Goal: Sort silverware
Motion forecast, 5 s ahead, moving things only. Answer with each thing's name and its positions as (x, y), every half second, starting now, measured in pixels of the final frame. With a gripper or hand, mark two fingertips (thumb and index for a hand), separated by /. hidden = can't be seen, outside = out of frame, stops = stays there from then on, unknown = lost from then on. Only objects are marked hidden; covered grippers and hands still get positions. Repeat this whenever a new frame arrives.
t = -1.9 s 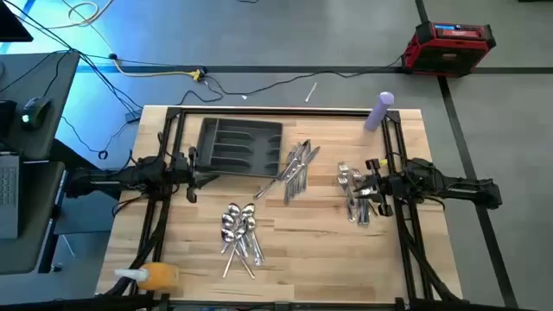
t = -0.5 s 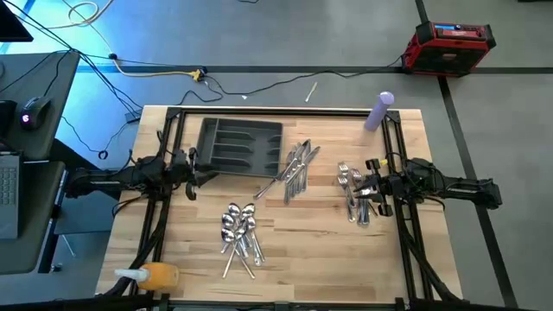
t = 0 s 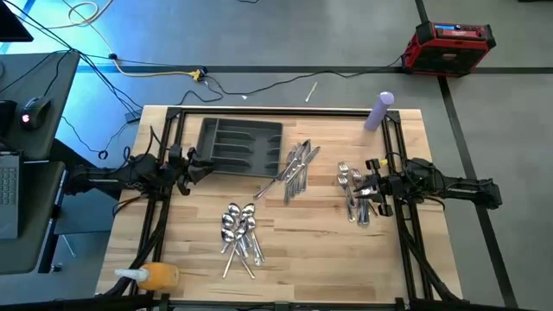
silver spoon: (233, 251) (233, 251) (233, 251) (233, 251) (233, 252) (231, 252) (230, 253) (236, 218) (246, 152) (248, 126) (247, 130)
robot's left gripper: (217, 164)/(216, 168) (238, 185)/(239, 190) (239, 212)/(244, 216) (234, 242)/(241, 243) (230, 259)/(237, 261) (225, 249)/(232, 252) (229, 250)/(230, 250) (236, 221)/(236, 221) (244, 135)/(244, 135) (247, 125)/(247, 125) (246, 124)/(246, 125)

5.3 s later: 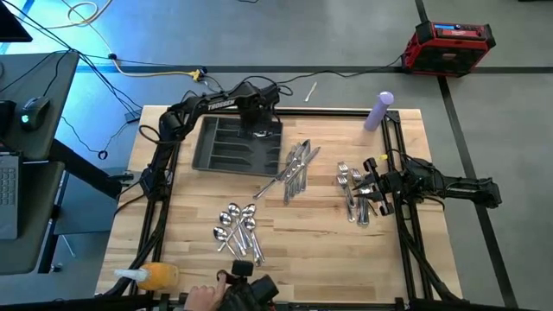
silver spoon: (232, 250) (232, 250) (232, 250) (232, 250) (232, 250) (229, 262) (225, 271) stops
silver spoon: (237, 227) (237, 227) (237, 227) (237, 227) (237, 227) (247, 209) (250, 164) (252, 147) (265, 192) (272, 224) (273, 234)
robot's left gripper: (247, 118)/(246, 123) (252, 144)/(256, 149) (236, 204)/(241, 209) (233, 222)/(238, 227) (235, 224)/(238, 227) (240, 214)/(240, 214) (246, 155)/(246, 155) (244, 127)/(244, 127) (264, 207)/(264, 207) (275, 219)/(275, 219) (270, 228)/(272, 233)

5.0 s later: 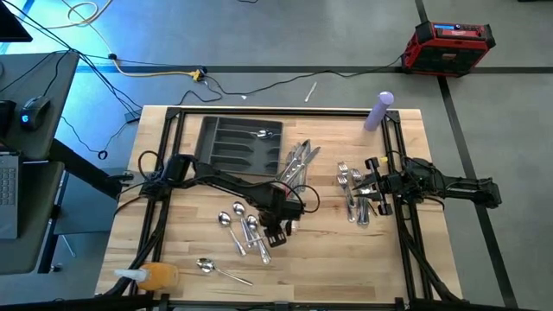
silver spoon: (224, 272) (224, 272) (224, 272) (224, 272) hidden (224, 271) (231, 263) (231, 263) (230, 262) (223, 247) (225, 195)
robot's left gripper: (270, 228)/(272, 233) (276, 227)/(277, 236) (241, 234)/(246, 240) (234, 253)/(244, 260) (210, 288)/(221, 289) (198, 272)/(202, 274) (202, 236)/(206, 238) (226, 253)/(235, 253) (222, 256)/(232, 255) (222, 242)/(222, 242) (224, 185)/(224, 185)

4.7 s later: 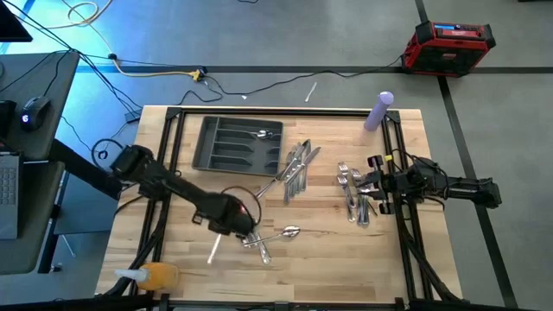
silver spoon: (219, 237) (229, 168) (239, 128) (247, 131) (255, 135) stops
human hand: outside outside (219, 309)/(216, 296) (223, 309)/(222, 296) (226, 309)/(229, 297) outside outside outside outside outside outside
robot's left gripper: (221, 228)/(221, 229) (241, 158)/(241, 158) (248, 120)/(248, 120) (257, 123)/(256, 125) (257, 131)/(258, 136) (246, 170)/(248, 173) (231, 211)/(237, 213) (223, 208)/(232, 210) (226, 208)/(234, 211) (236, 206)/(236, 206) (234, 211)/(234, 211)

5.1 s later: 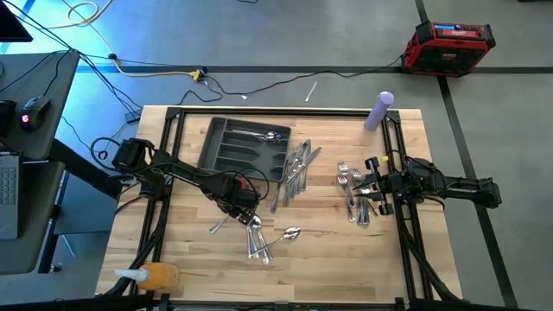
silver spoon: (228, 217) (228, 217) (237, 171) (253, 138) (256, 133) stops
silver spoon: (249, 234) (249, 234) (249, 234) (249, 234) (249, 234) (249, 234) (249, 234) (249, 236) (245, 237) (237, 237) (237, 237)
silver spoon: (251, 234) (251, 234) (251, 234) (251, 234) (251, 234) (251, 234) (251, 234) (251, 236) (246, 237) (237, 237) (237, 237)
silver spoon: (260, 239) (260, 239) (260, 239) (260, 239) (260, 239) (260, 239) (260, 239) (259, 242) (260, 248) (260, 256) (260, 256)
silver spoon: (263, 238) (263, 238) (263, 238) (263, 238) (263, 238) (263, 238) (263, 238) (262, 240) (262, 246) (262, 254) (262, 254)
robot's left gripper: (233, 210)/(235, 212) (230, 212)/(230, 213) (240, 175)/(240, 175) (259, 130)/(259, 130) (260, 132)/(260, 133) (254, 122)/(256, 128) (240, 198)/(246, 202) (245, 214)/(255, 220) (245, 219)/(248, 221) (252, 213)/(252, 213) (255, 226)/(259, 235)

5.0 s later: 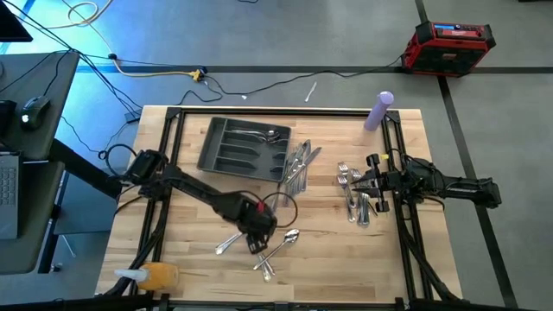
silver spoon: (237, 237) (237, 238) (237, 230) (251, 221) (244, 219) (238, 215) (237, 213) (235, 214) (232, 211) (242, 158) (251, 133)
silver spoon: (237, 237) (238, 237) (239, 229) hidden (240, 221) (236, 218) stops
silver spoon: (262, 254) (264, 253) (272, 247) stops
robot's left gripper: (255, 226)/(259, 235) (246, 222)/(250, 233) (245, 225)/(246, 227) (246, 230)/(246, 230) (247, 220)/(247, 220) (238, 209)/(240, 214) (233, 209)/(237, 214) (233, 215)/(233, 215) (229, 208)/(229, 208) (244, 161)/(244, 161) (253, 127)/(253, 127)

